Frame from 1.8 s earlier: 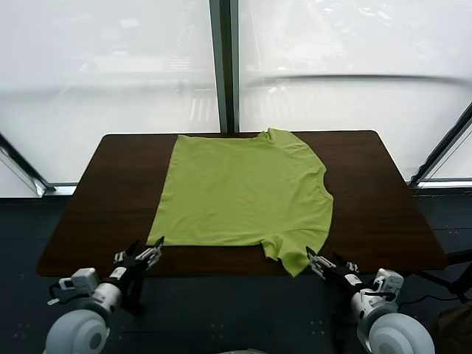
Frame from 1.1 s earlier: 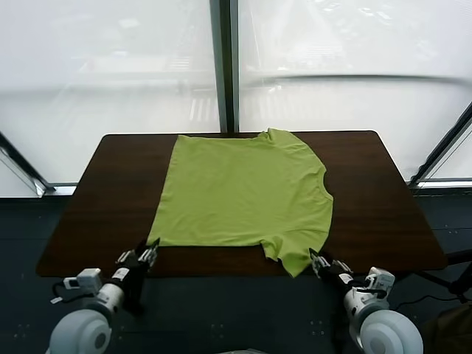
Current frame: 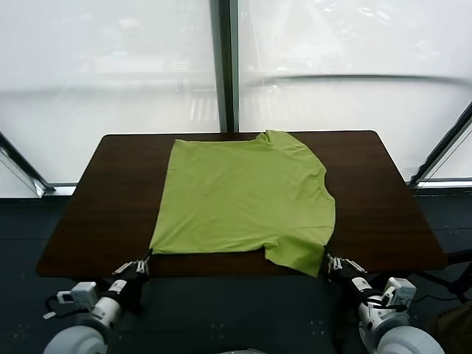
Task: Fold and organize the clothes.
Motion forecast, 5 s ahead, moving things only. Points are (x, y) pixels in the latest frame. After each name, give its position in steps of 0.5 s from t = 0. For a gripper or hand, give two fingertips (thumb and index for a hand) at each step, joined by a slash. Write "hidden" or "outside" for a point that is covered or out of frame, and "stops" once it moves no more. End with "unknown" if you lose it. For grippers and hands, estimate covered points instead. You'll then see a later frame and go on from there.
lime green T-shirt: (246, 199) (246, 202) (247, 194) (247, 185) (246, 178) (245, 178) (245, 178) (245, 178) (245, 178) (246, 179) (250, 186)
robot's left gripper: (146, 245)/(149, 244) (140, 232)/(142, 231) (150, 194)/(153, 193) (160, 170)/(162, 170) (154, 169)/(157, 169) (158, 170)/(160, 169) (138, 177)/(163, 174) (146, 200)/(171, 197) (161, 204)/(167, 203) (160, 204)/(163, 204) (153, 211)/(156, 210)
robot's right gripper: (329, 254)/(326, 254) (331, 244)/(328, 244) (329, 214)/(326, 214) (325, 190)/(323, 189) (322, 179)/(320, 178) (321, 182)/(313, 180) (334, 188)/(308, 188) (343, 207)/(317, 211) (333, 214)/(322, 216) (329, 219)/(327, 219) (343, 227)/(341, 228)

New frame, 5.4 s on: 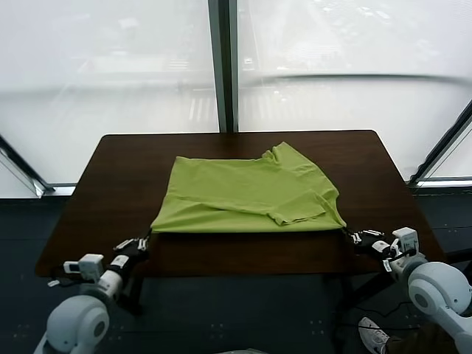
lime green T-shirt: (251, 194) (246, 204) (246, 204) (246, 204) (246, 204) (246, 204) (246, 204) (246, 204) (246, 204) (246, 202) (245, 207)
robot's left gripper: (147, 228)/(149, 228) (121, 245)/(147, 244) (125, 208)/(153, 203) (146, 173)/(170, 168) (157, 160)/(180, 157) (165, 162)/(187, 159) (167, 156)/(187, 153) (173, 160)/(183, 159) (176, 157)/(179, 157) (171, 154)/(175, 153) (167, 172)/(172, 172)
robot's right gripper: (349, 234)/(343, 236) (358, 232)/(331, 241) (357, 187)/(331, 188) (325, 158)/(301, 161) (311, 162)/(289, 165) (306, 161)/(285, 163) (305, 161)/(291, 162) (299, 162)/(297, 162) (300, 157)/(298, 158) (306, 151)/(304, 151) (322, 172)/(320, 172)

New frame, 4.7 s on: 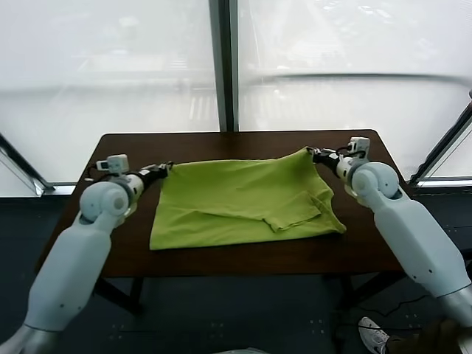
lime green T-shirt: (246, 201) (244, 210) (247, 215) stops
human hand: outside outside outside outside outside outside (471, 122)/(464, 127) (471, 121)/(464, 126) (471, 121)/(467, 125) (471, 124)/(466, 129) (468, 127)/(461, 136)
robot's left gripper: (171, 159)/(175, 159) (164, 179)/(168, 178) (162, 206)/(167, 205) (152, 215)/(165, 213) (143, 200)/(168, 196) (150, 195)/(173, 190) (161, 197)/(171, 195) (158, 195)/(162, 194) (152, 196)/(166, 193) (146, 201)/(167, 194) (145, 214)/(165, 209)
robot's right gripper: (310, 155)/(308, 155) (327, 183)/(325, 184) (324, 207)/(321, 208) (333, 204)/(314, 209) (347, 177)/(322, 181) (333, 184)/(309, 185) (319, 186)/(313, 186) (323, 186)/(321, 186) (331, 182)/(308, 182) (357, 159)/(329, 167) (395, 176)/(362, 183)

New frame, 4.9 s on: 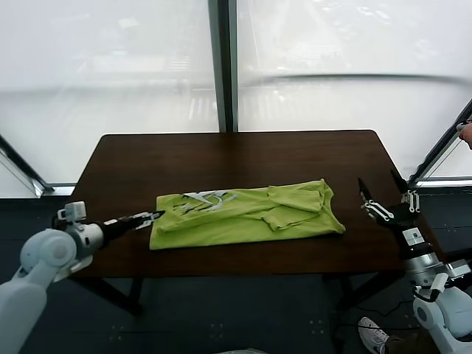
lime green T-shirt: (247, 215) (247, 215) (247, 216) (241, 216) (201, 214) (161, 213) (176, 213) (190, 212) (196, 211) (199, 212) (200, 212)
human hand: (468, 125)/(459, 135) (470, 134)/(465, 141) (471, 139)/(468, 144) (471, 128)/(464, 134) (468, 115)/(454, 125) (470, 116)/(462, 123) outside outside outside outside outside
robot's left gripper: (146, 211)/(165, 206) (154, 222)/(172, 216) (165, 225)/(180, 222) (165, 217)/(167, 217) (122, 201)/(125, 200) (76, 192)/(79, 191) (133, 190)/(135, 190) (175, 184)/(177, 183) (207, 189)/(209, 189) (218, 192)/(221, 191) (226, 195)/(228, 194)
robot's right gripper: (393, 175)/(360, 182) (397, 175)/(364, 182) (397, 173)/(363, 180) (398, 171)/(364, 177) (394, 165)/(361, 169) (385, 157)/(353, 160) (390, 166)/(357, 168) (388, 181)/(354, 182) (390, 186)/(356, 186) (387, 188)/(354, 188) (385, 190)/(352, 189)

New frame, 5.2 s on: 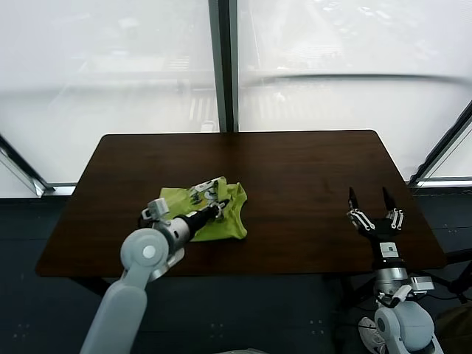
lime green T-shirt: (201, 212) (201, 214) (203, 214) (203, 214) (203, 214) (203, 214) (204, 214) (205, 215) (205, 215) (217, 213) (263, 204)
robot's left gripper: (227, 197)/(229, 196) (234, 206)/(252, 195) (244, 192)/(262, 180) (181, 177)/(205, 175) (154, 173)/(180, 172) (150, 177)/(176, 176) (152, 179)/(178, 178) (152, 181)/(178, 180) (147, 185)/(173, 184) (147, 187)/(173, 186) (151, 189)/(177, 187)
robot's right gripper: (382, 191)/(350, 191) (374, 192)/(342, 193) (339, 188)/(309, 195) (309, 198)/(282, 204) (260, 228)/(235, 235) (242, 237)/(227, 242) (249, 234)/(245, 235) (271, 219)/(246, 223) (253, 215)/(228, 216) (244, 217)/(241, 217) (290, 203)/(288, 203)

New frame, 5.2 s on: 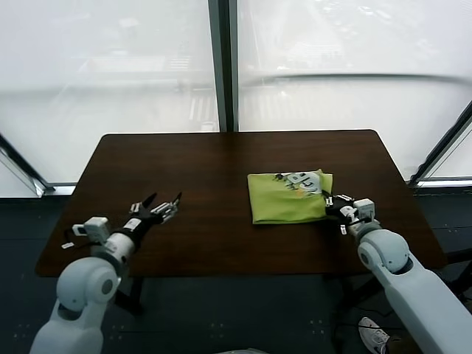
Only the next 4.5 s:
lime green T-shirt: (291, 198) (306, 195) (306, 195) (306, 195) (306, 195) (306, 195) (276, 194) (216, 178) (222, 181) (245, 191)
robot's left gripper: (154, 189)/(180, 188) (154, 192)/(180, 190) (153, 192)/(179, 189) (150, 193)/(177, 191) (148, 193)/(175, 191) (147, 195)/(174, 192) (138, 190)/(165, 186) (99, 180)/(126, 173) (97, 180)/(124, 173) (105, 182)/(132, 176)
robot's right gripper: (320, 196)/(318, 197) (351, 191)/(333, 196) (351, 168)/(321, 176) (294, 176)/(267, 185) (280, 189)/(256, 200) (276, 191)/(260, 199) (253, 195)/(250, 196) (202, 160)/(198, 160) (286, 179)/(275, 180) (322, 175)/(296, 179)

